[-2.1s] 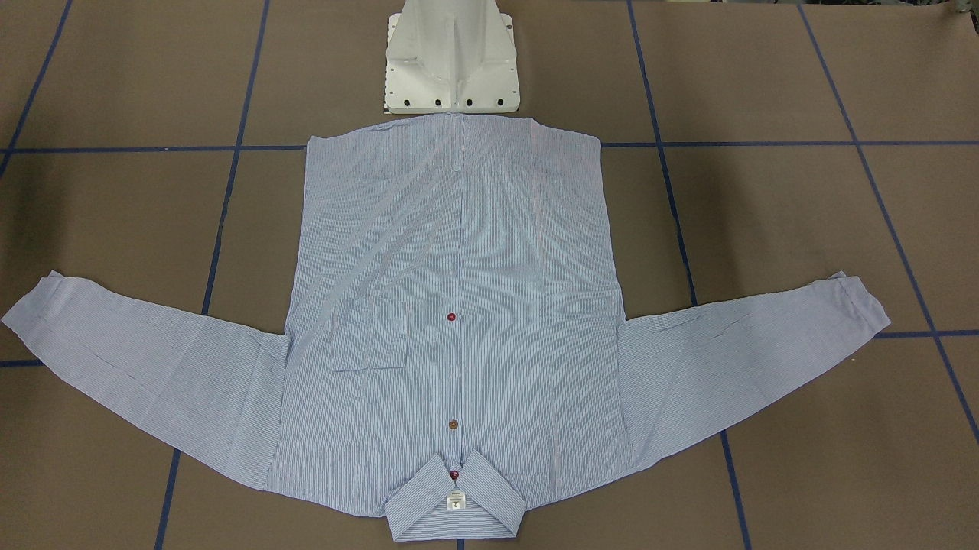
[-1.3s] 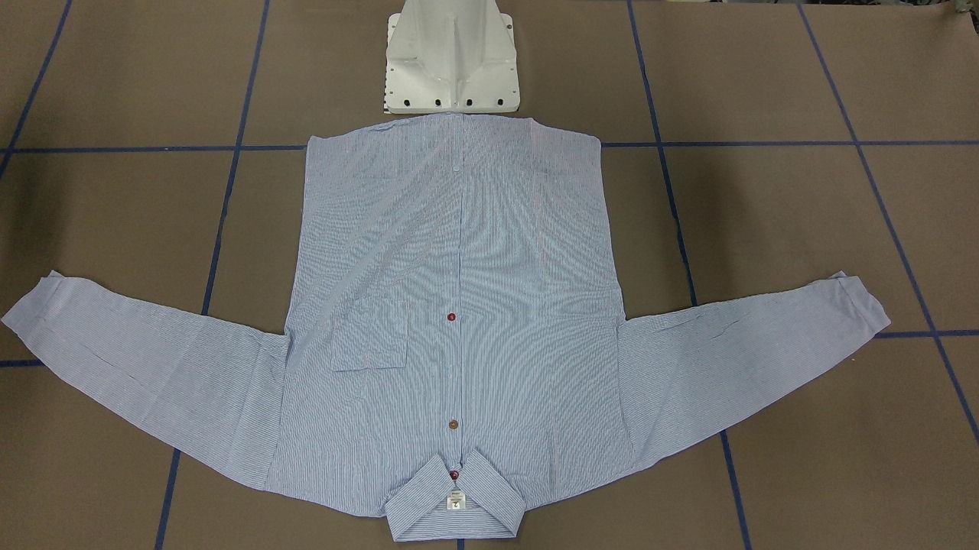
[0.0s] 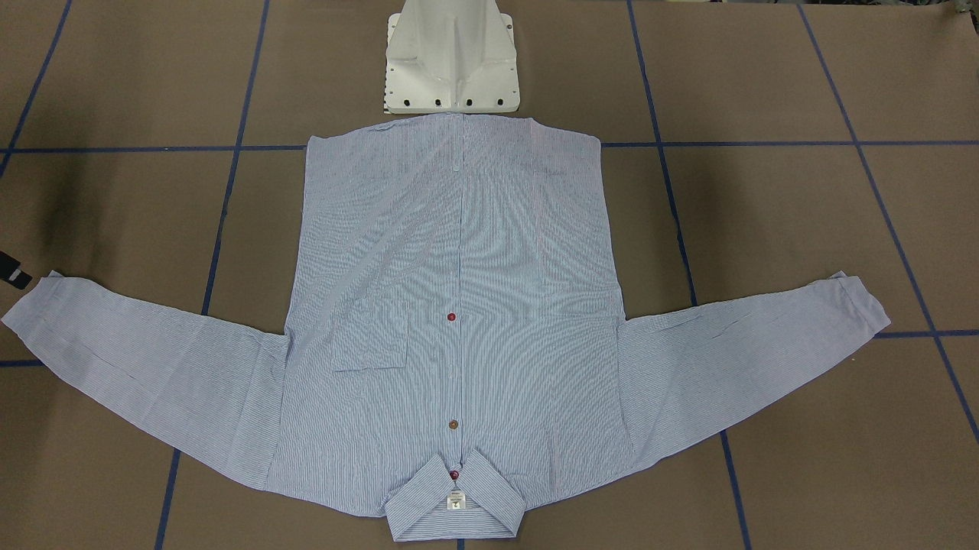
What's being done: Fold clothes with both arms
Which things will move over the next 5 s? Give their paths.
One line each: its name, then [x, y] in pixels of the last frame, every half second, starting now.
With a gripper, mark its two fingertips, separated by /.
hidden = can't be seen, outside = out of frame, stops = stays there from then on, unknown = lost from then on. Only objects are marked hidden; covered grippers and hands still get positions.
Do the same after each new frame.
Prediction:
light blue striped shirt: [454, 333] [454, 333] [454, 333] [454, 333] [456, 333] [457, 333] [471, 333] [487, 333] [493, 333] [499, 333] [502, 333]
robot's right gripper: [25, 284]/outside [56, 289]/[23, 269] [61, 289]/[33, 268] [62, 294]/[36, 274] [60, 291]/[49, 283] [74, 281]/[74, 281] [196, 306]/[195, 306] [352, 337]/[351, 337] [467, 353]/[466, 353] [496, 341]/[495, 340] [512, 333]/[509, 333]

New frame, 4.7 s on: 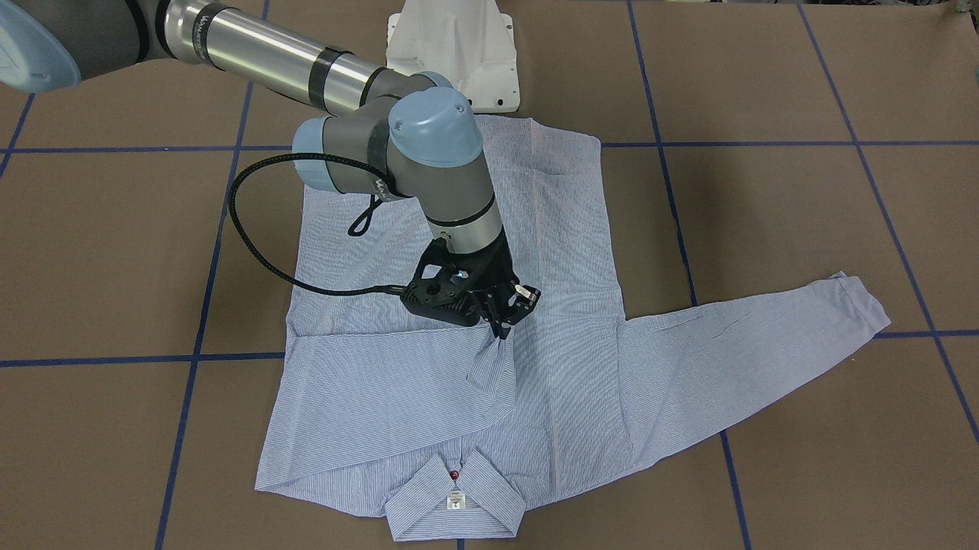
robot's left gripper: outside outside outside/[968, 243] [950, 271]/[899, 263] [899, 257]/[859, 259] [885, 259]/[850, 262] [866, 261]/[833, 264] [863, 272]/[832, 275] [863, 285]/[837, 288] [857, 284]/[841, 286] [838, 286]/[838, 286]
robot's right gripper: [504, 335]/[503, 335] [530, 335]/[510, 329] [560, 338]/[506, 320] [466, 367]/[411, 348] [425, 354]/[371, 338] [415, 349]/[362, 333] [411, 349]/[358, 334] [407, 349]/[356, 333] [409, 348]/[357, 333] [417, 344]/[365, 329] [418, 344]/[366, 329]

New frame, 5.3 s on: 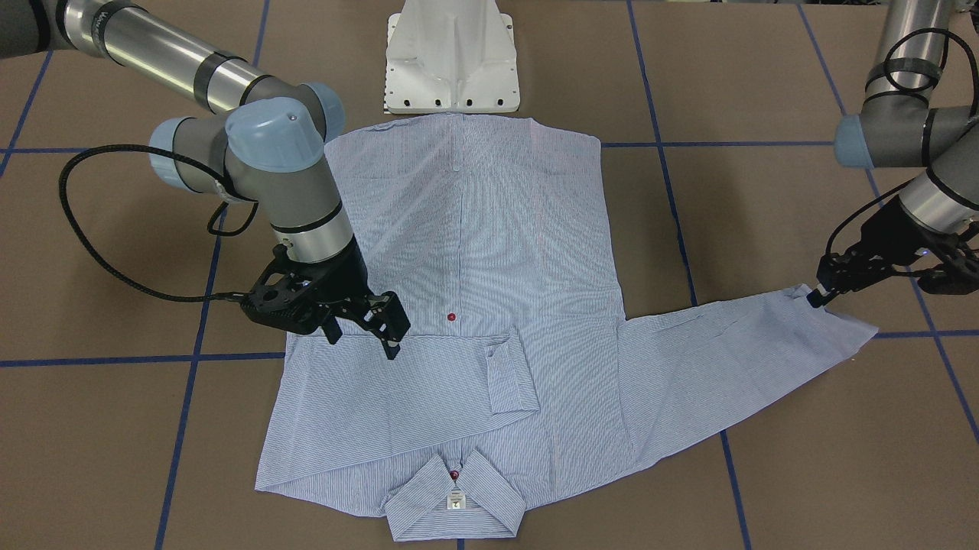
light blue striped shirt: [500, 333] [482, 331] [464, 329] [454, 328] stops
robot's left gripper: [813, 303]/[813, 303] [653, 329]/[652, 329] [463, 322]/[463, 322] [392, 302]/[392, 302] [377, 292]/[367, 293] [397, 278]/[345, 278] [489, 239]/[444, 230] [548, 251]/[504, 241] [565, 260]/[522, 252] stops
robot's right gripper: [395, 354]/[341, 341] [291, 378]/[235, 364] [167, 381]/[106, 370] [151, 381]/[90, 370] [147, 380]/[87, 368] [175, 361]/[121, 352] [291, 266]/[250, 255] [328, 161]/[294, 150] [335, 141]/[302, 128] [340, 146]/[308, 133] [337, 150]/[309, 138]

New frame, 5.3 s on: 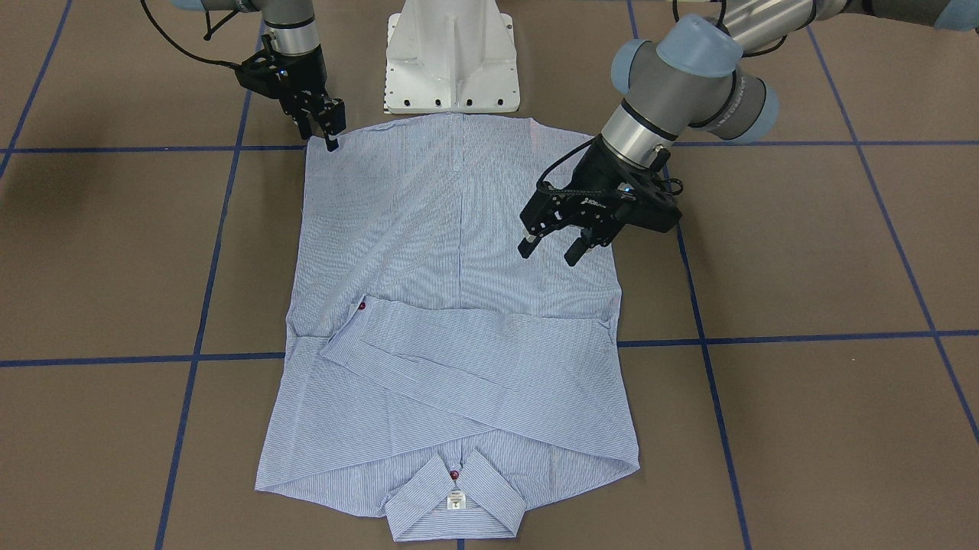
robot's left gripper: [566, 264]/[523, 255] [565, 263]/[522, 255] [584, 244]/[545, 242] [586, 180]/[547, 179] [598, 152]/[562, 156] [602, 141]/[571, 149] [600, 143]/[575, 150] [597, 146]/[580, 151] [587, 144]/[587, 144] [588, 124]/[588, 124] [584, 187]/[583, 188]
robot's right gripper: [333, 151]/[308, 140] [322, 148]/[319, 147] [325, 141]/[324, 141] [324, 142]/[323, 142] [325, 142]/[325, 141] [326, 141]/[326, 141] [327, 141]/[326, 141] [327, 141]/[327, 141] [328, 141]/[328, 141] [324, 139]/[323, 139] [294, 176]/[293, 176]

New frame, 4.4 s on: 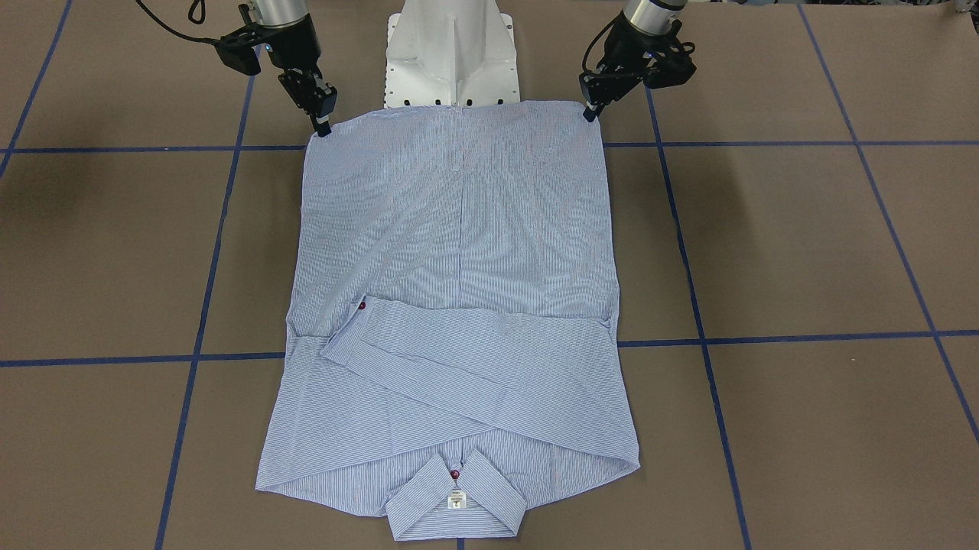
light blue striped shirt: [453, 321] [451, 324] [451, 343] [451, 364] [451, 385] [450, 390] stops
robot's left gripper: [588, 122]/[587, 122] [583, 179]/[583, 179] [611, 240]/[611, 240] [621, 255]/[620, 255] [619, 326]/[619, 326] [621, 395]/[621, 396] [631, 425]/[631, 426] [645, 434]/[626, 451] [671, 435]/[639, 463] [676, 400]/[645, 423] [684, 372]/[654, 390]
robot's right gripper: [325, 137]/[324, 137] [298, 171]/[297, 170] [270, 237]/[270, 237] [266, 278]/[265, 278] [271, 344]/[271, 343] [281, 386]/[281, 385] [279, 411]/[278, 411] [281, 440]/[273, 429] [268, 471]/[239, 427] [279, 459]/[249, 418] [297, 363]/[267, 335]

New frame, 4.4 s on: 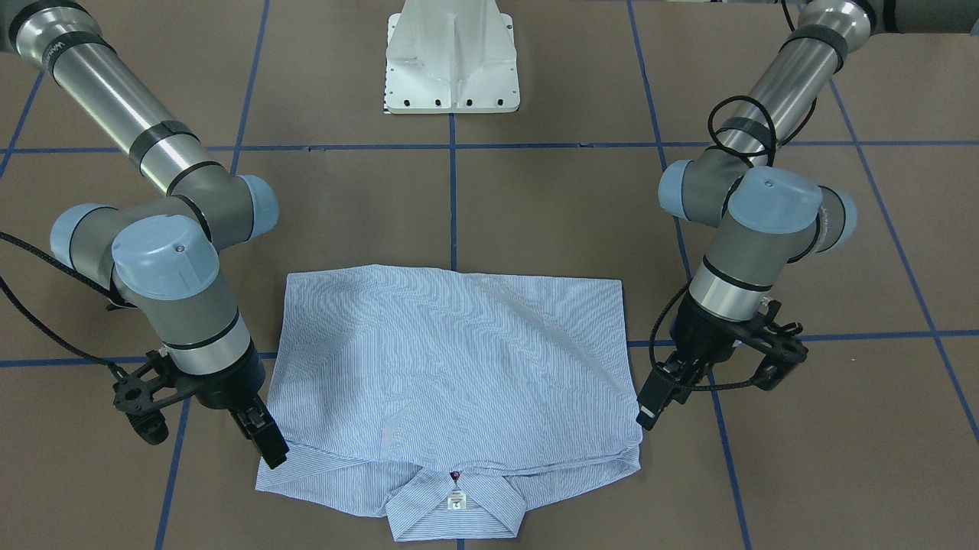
light blue striped shirt: [450, 393] [450, 393] [450, 393] [450, 393] [435, 368] [419, 341] [403, 315] [375, 231] [369, 211] stops
robot's left gripper: [676, 405]/[644, 428] [684, 373]/[653, 391] [685, 370]/[654, 388] [686, 370]/[655, 388] [688, 371]/[658, 389] [689, 371]/[658, 389] [681, 348]/[650, 363] [653, 302]/[621, 312] [607, 249]/[577, 258] [572, 226]/[545, 238] [555, 217]/[532, 227]
robot's right gripper: [277, 463]/[247, 421] [295, 375]/[265, 346] [298, 299]/[269, 277] [304, 288]/[279, 268] [304, 287]/[292, 277] [300, 275]/[299, 275] [297, 177]/[296, 177] [308, 43]/[306, 42] [311, 66]/[280, 48] [314, 165]/[280, 140] [307, 194]/[272, 170]

